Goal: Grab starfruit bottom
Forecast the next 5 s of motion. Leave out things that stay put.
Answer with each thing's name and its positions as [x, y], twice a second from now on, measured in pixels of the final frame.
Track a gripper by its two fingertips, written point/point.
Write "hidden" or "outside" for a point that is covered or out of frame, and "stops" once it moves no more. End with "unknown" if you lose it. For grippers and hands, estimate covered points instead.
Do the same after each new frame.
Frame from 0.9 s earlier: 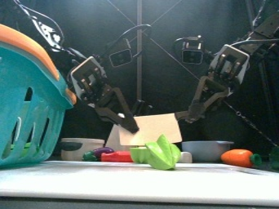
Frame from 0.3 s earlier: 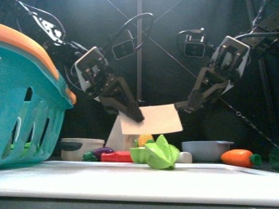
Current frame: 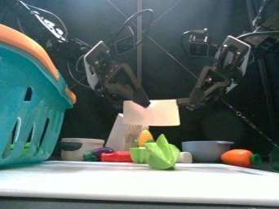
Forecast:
toy cleaver with black handle: [158, 112] [168, 96] [197, 121] [204, 117] [210, 128] [211, 135] [215, 137] [219, 138] stops
left gripper: [147, 106]/[142, 107] [149, 74]/[146, 87] [136, 65]/[136, 78] [129, 65]/[129, 78] [127, 67]/[127, 80] [127, 67]/[127, 80] [127, 67]/[127, 80] [124, 67]/[124, 80] [112, 70]/[112, 82] [101, 75]/[101, 86] [96, 72]/[96, 83]
right gripper: [191, 109]/[187, 107] [202, 106]/[199, 103] [229, 119]/[226, 117] [231, 114]/[227, 112] [232, 124]/[228, 122] [233, 131]/[229, 130] [231, 129]/[226, 126] [226, 123]/[220, 120] [208, 110]/[202, 106] [192, 116]/[183, 111] [183, 127]/[165, 125]

